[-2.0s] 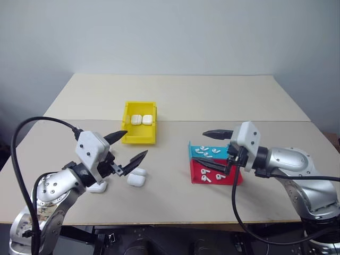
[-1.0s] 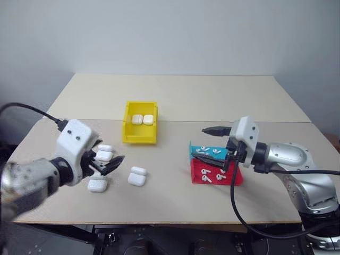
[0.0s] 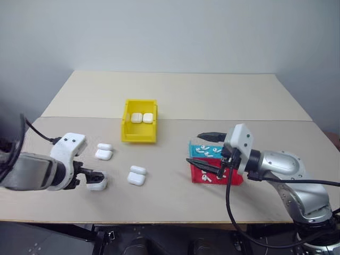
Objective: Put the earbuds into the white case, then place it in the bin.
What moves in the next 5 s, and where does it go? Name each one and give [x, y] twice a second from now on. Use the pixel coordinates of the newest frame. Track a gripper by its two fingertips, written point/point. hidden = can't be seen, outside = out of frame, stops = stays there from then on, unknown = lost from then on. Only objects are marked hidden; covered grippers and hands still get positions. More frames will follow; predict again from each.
white earbud case: [97, 183] [97, 183] [97, 183] [97, 183] [101, 153] [126, 105] [151, 127] [162, 153] [163, 162] [165, 171] [165, 175]
left gripper: [85, 175]/[104, 177] [87, 177]/[105, 179] [88, 179]/[107, 181] [89, 181]/[107, 183] [94, 151]/[113, 155] [124, 101]/[140, 109] [158, 119]/[160, 140] [164, 145]/[165, 166] [163, 154]/[162, 174] [162, 162]/[158, 181] [161, 163]/[158, 184]
right gripper: [197, 136]/[186, 159] [197, 136]/[185, 160] [196, 137]/[184, 160] [195, 138]/[183, 160] [196, 137]/[184, 160] [201, 134]/[190, 157] [210, 131]/[198, 155] [210, 134]/[197, 157] [208, 137]/[195, 160] [207, 140]/[193, 163] [206, 140]/[191, 163]

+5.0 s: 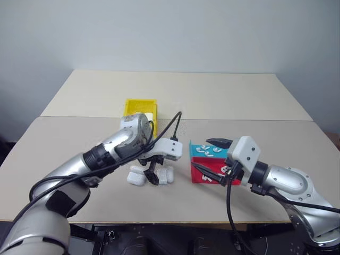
white earbud case: [165, 175] [165, 175] [165, 175] [165, 175] [161, 129] [163, 137] [162, 146] [161, 152] [161, 156] [161, 155] [163, 150]
left gripper: [161, 163]/[158, 184] [164, 164]/[161, 188] [165, 165]/[163, 190] [163, 167]/[161, 185] [161, 123]/[167, 141] [165, 132]/[172, 151] [164, 140]/[171, 163] [163, 145]/[169, 170] [162, 148]/[168, 174] [164, 147]/[169, 173] [165, 143]/[171, 168]
right gripper: [206, 140]/[191, 163] [207, 141]/[192, 163] [206, 141]/[192, 164] [206, 142]/[192, 165] [208, 142]/[195, 166] [211, 155]/[207, 177] [210, 163]/[205, 180] [207, 167]/[203, 183] [205, 170]/[203, 184] [205, 174]/[203, 180] [202, 175]/[200, 180]

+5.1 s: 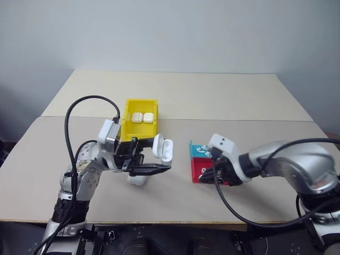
white earbud case: [164, 149] [174, 141] [175, 138] [175, 136] [174, 134] [174, 132] [172, 133] [169, 130] [171, 120] [175, 124] [177, 126]
white earbud: [201, 178] [205, 96] [189, 108] [183, 118] [180, 123] [177, 129] hidden hidden hidden hidden [179, 122]
left gripper: [166, 142]/[172, 167] [175, 135]/[182, 158] [176, 132]/[183, 155] [176, 131]/[182, 154] [175, 129]/[181, 151] [175, 127]/[180, 149] [173, 127]/[177, 148] [170, 124]/[175, 143] [172, 115]/[177, 134] [175, 119]/[180, 138] [177, 122]/[183, 140]
right gripper: [201, 175]/[199, 180] [207, 89]/[202, 94] [190, 102]/[184, 108] [184, 112]/[177, 120] [182, 113]/[172, 129] [180, 114]/[167, 139] [205, 104]/[199, 127] [201, 107]/[197, 126] [185, 122]/[183, 124] [183, 120]/[181, 122] [181, 119]/[180, 121]

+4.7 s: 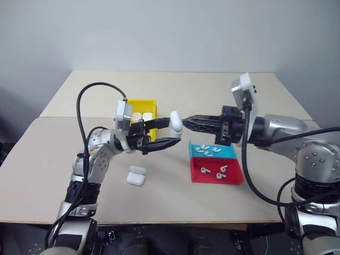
white earbud case: [176, 124] [178, 126] [166, 126] [164, 130] [163, 134] [161, 135] [160, 135] [160, 134] [160, 132] [168, 120] [173, 117]
white earbud: hidden [179, 122] [170, 122] [168, 126] [166, 129] [164, 130] [163, 130] [163, 128] [163, 126] [171, 115] [176, 112]
white earbud: [216, 150] [216, 150] [216, 150] hidden hidden hidden hidden hidden [210, 146] [204, 110] [194, 109]
left gripper: [176, 121]/[181, 139] [177, 123]/[185, 141] [167, 124]/[174, 145] [165, 127]/[172, 148] [163, 130]/[171, 151] [162, 132]/[170, 152] [161, 132]/[169, 152] [161, 130]/[170, 150] [161, 127]/[170, 147] [168, 117]/[177, 137] [173, 115]/[182, 134]
right gripper: [182, 120]/[181, 122] [181, 118]/[179, 121] [205, 131]/[204, 141] [209, 139]/[210, 148] [214, 147]/[215, 155] [214, 147]/[215, 153] [213, 148]/[214, 152] [212, 146]/[212, 150] [210, 143]/[210, 148] [206, 106]/[202, 112] [196, 105]/[190, 111]

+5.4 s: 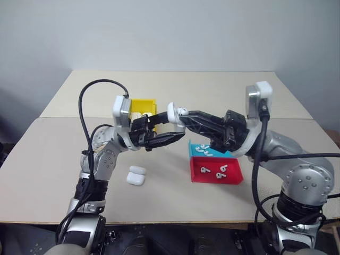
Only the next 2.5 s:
white earbud case: [176, 117] [176, 117] [179, 121] [174, 125] [156, 117] [137, 109]
white earbud: [180, 112] [179, 112] [181, 116] [184, 124] hidden hidden
white earbud: [184, 116] [181, 120] [183, 124] [186, 131] hidden hidden
left gripper: [176, 115]/[185, 133] [176, 115]/[185, 133] [178, 119]/[186, 136] [173, 122]/[181, 136] [151, 117]/[163, 125] [130, 112]/[145, 113]
right gripper: [186, 112]/[180, 118] [186, 114]/[179, 128] [184, 110]/[180, 119] [174, 101]/[173, 104] [183, 105]/[181, 108] [191, 110]/[190, 112]

